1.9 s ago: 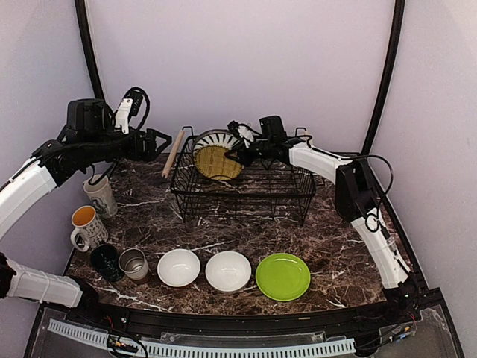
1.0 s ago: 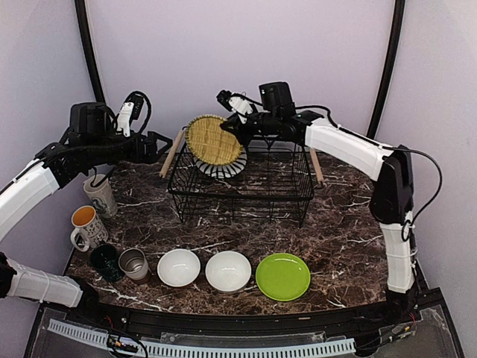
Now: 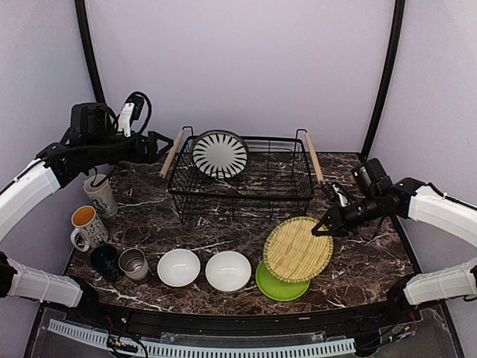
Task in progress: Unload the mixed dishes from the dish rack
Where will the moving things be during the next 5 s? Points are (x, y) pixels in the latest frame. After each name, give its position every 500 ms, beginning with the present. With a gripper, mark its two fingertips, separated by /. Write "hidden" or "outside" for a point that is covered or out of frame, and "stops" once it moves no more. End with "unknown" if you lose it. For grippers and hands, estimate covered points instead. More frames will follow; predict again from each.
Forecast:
woven bamboo plate: (298, 249) (290, 271) (285, 273) (281, 276) stops
robot's right gripper: (313, 232)/(314, 233) (305, 256)/(306, 256) (301, 244)/(315, 245) (271, 156)/(289, 153) (239, 147)/(251, 144) (238, 149)/(247, 146) (235, 155)/(246, 150) (237, 154)/(253, 149) (239, 150)/(249, 150) (237, 154)/(245, 154) (234, 157)/(240, 154)

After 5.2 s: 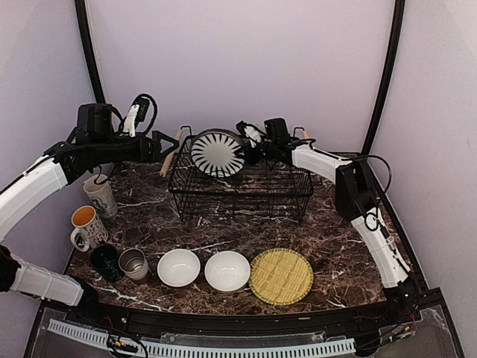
white plate with blue stripes: (218, 154) (219, 151) (230, 139) (261, 150) (284, 220) (289, 262) (288, 268) stops
black wire dish rack: (241, 175) (233, 180) stops
robot's right gripper: (236, 153)/(238, 152) (237, 153)/(239, 152) (245, 131)/(247, 130) (294, 147)/(295, 147) (320, 238)/(321, 239) (315, 258)/(316, 259) (313, 266)/(315, 267) (315, 248)/(331, 257) (290, 154)/(311, 153) (245, 146)/(258, 138) (235, 149)/(244, 140)

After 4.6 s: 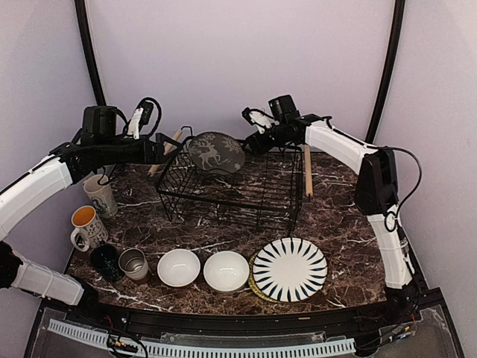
gray reindeer plate: (216, 153) (216, 153) (215, 153) (218, 146) (234, 147) (262, 196) (289, 245) (299, 251) (298, 250) (295, 268) (290, 270)
robot's left gripper: (162, 147)/(181, 147) (162, 148)/(181, 147) (163, 148)/(182, 147) (163, 148)/(182, 147) (164, 149)/(183, 148) (166, 150)/(185, 149) (167, 152)/(185, 150) (167, 152)/(186, 151) (169, 153)/(187, 152) (169, 154)/(187, 152) (164, 148)/(182, 147)
robot's right gripper: (243, 149)/(255, 140) (233, 147)/(242, 140) (227, 142)/(227, 142) (231, 139)/(232, 138) (250, 111)/(251, 110) (307, 153)/(308, 153) (324, 235)/(325, 236) (315, 240)/(316, 240) (318, 237)/(319, 237) (312, 252)/(315, 253) (317, 209)/(340, 214)

